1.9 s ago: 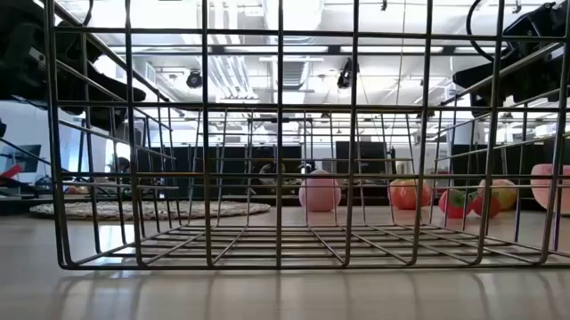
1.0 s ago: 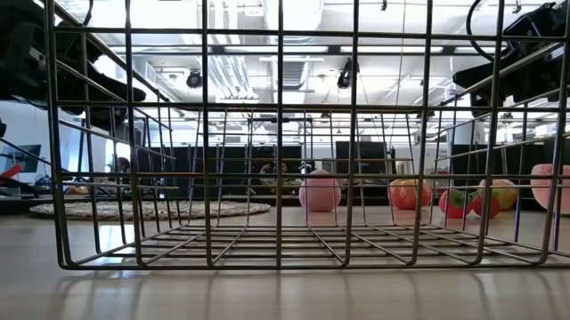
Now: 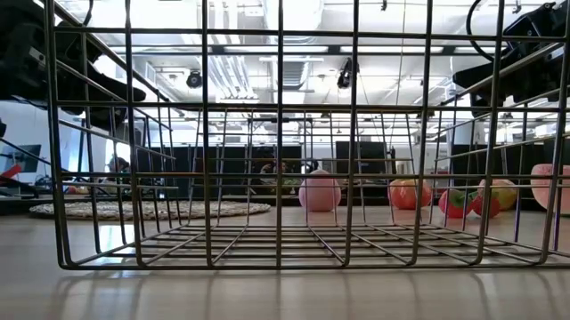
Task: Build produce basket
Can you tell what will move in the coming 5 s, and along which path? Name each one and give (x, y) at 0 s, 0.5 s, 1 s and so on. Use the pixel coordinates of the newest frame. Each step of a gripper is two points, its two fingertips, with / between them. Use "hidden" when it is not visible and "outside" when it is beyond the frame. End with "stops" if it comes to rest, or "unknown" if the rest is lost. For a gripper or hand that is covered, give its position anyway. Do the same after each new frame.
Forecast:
wire basket: (307, 147) (307, 147) (307, 147) (307, 147) (307, 147) (307, 147) (307, 147) (263, 153) (205, 129) (177, 149) (173, 159)
robot's left gripper: (142, 108)/(142, 108) (149, 51)/(149, 51) outside (203, 32)/(203, 32) (245, 76)/(243, 71) (265, 128)/(265, 116) (262, 131)/(262, 130) (237, 117)/(237, 117) (174, 91)/(174, 91) (137, 118)/(137, 118) (128, 141)/(129, 141)

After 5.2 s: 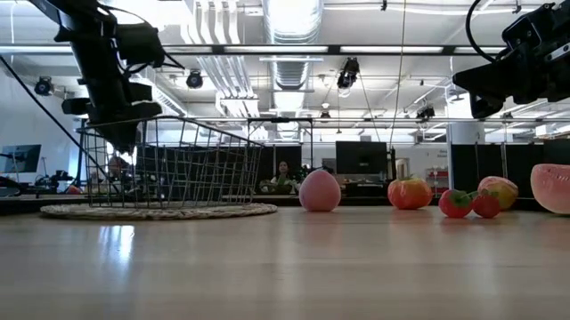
robot's left gripper: (124, 147)/(130, 148) (127, 118)/(141, 118) (165, 88)/(174, 79) (231, 44)/(233, 35) (322, 67)/(332, 66) (322, 136)/(330, 131) (319, 140)/(335, 133) (307, 156)/(326, 157) (309, 171)/(329, 171) (310, 178)/(328, 178) (314, 179)/(326, 182)

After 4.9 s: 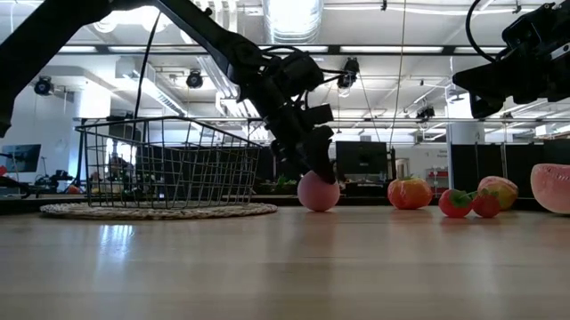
pink peach: (318, 190) (322, 182) (268, 160) (214, 139) (190, 152) (185, 178) (182, 186) (184, 186) (188, 185) (196, 185) (195, 185)
robot's left gripper: (313, 180)/(327, 183) (320, 160)/(329, 168) (297, 61)/(305, 76) (205, 87)/(211, 107) (195, 133)/(201, 149) (193, 158)/(193, 176) (189, 165)/(189, 187) (196, 155)/(197, 177) (201, 123)/(209, 141) (231, 60)/(249, 73) (218, 52)/(242, 53)

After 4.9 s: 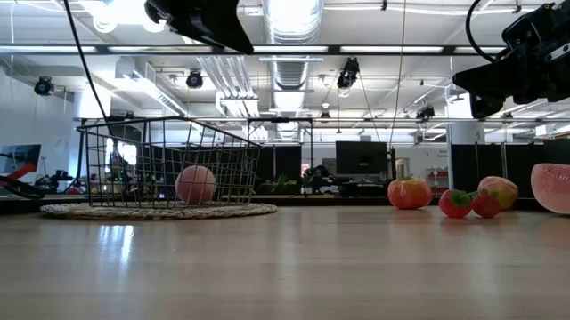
red-yellow apple: (410, 194) (410, 194) (410, 194) (410, 194) (410, 194) (410, 194) (393, 194) (383, 193) (361, 162) (298, 104) (214, 101)
robot's left gripper: (224, 43)/(249, 49) (206, 71)/(228, 66) (213, 88)/(233, 83) (219, 93)/(241, 95) (222, 81)/(247, 82) (222, 78)/(247, 76) (222, 78)/(247, 75) (224, 79)/(248, 75) (214, 62)/(233, 52) outside outside
robot's right gripper: (454, 106)/(454, 106) (454, 105)/(454, 106) (450, 101)/(450, 101) (427, 118)/(427, 120) (411, 145)/(421, 145) (403, 185)/(419, 174) (387, 190)/(403, 187) (372, 211)/(385, 206) (358, 179)/(366, 177) (299, 98)/(306, 106) (193, 94)/(204, 104)

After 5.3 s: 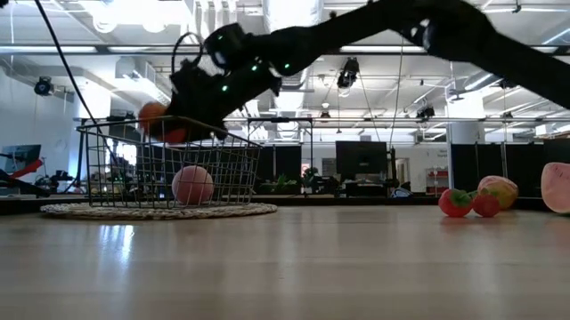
wire basket: (169, 163) (178, 162) (183, 162) stops
red-yellow apple: (163, 124) (175, 175) (174, 186) stops
red-yellow mango: (498, 193) (498, 193) (498, 193) (498, 193) (498, 193) (498, 193) (498, 193) (498, 193) (478, 193) (457, 192) (414, 187)
robot's left gripper: outside outside outside outside outside (147, 11)/outside (149, 28)/outside (149, 29)/(161, 1) (151, 34)/(163, 5) (156, 43)/(171, 13) (156, 41)/(170, 11)
robot's right gripper: (162, 125)/(175, 134) (176, 179)/(189, 182) (177, 186)/(192, 187) (185, 159)/(199, 163) (236, 95)/(243, 108) (350, 111)/(361, 111) (441, 156)/(466, 146) (468, 185)/(500, 174) (454, 202)/(486, 195) (426, 203)/(445, 199) (379, 174)/(394, 174)

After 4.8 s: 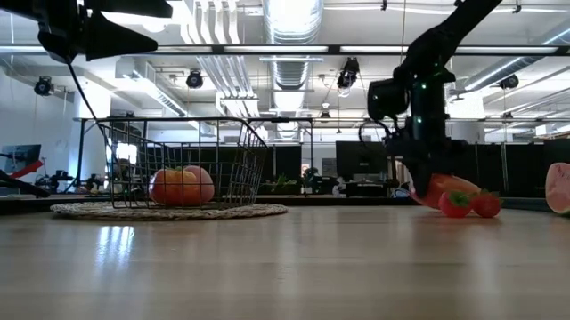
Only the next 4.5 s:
red-yellow apple: (174, 188) (174, 188) (174, 188) (178, 188) (184, 186) stops
red-yellow mango: (445, 192) (368, 179) (290, 166) (232, 164) (232, 174) (232, 185) stops
robot's right gripper: (414, 200)/(429, 197) (307, 98)/(321, 108) (236, 74)/(246, 93) (219, 145)/(235, 152) (219, 158)/(239, 162) (218, 153)/(240, 156) (235, 87)/(253, 88) (299, 92)/(310, 93) (444, 126)/(462, 130) (524, 163)/(549, 151)

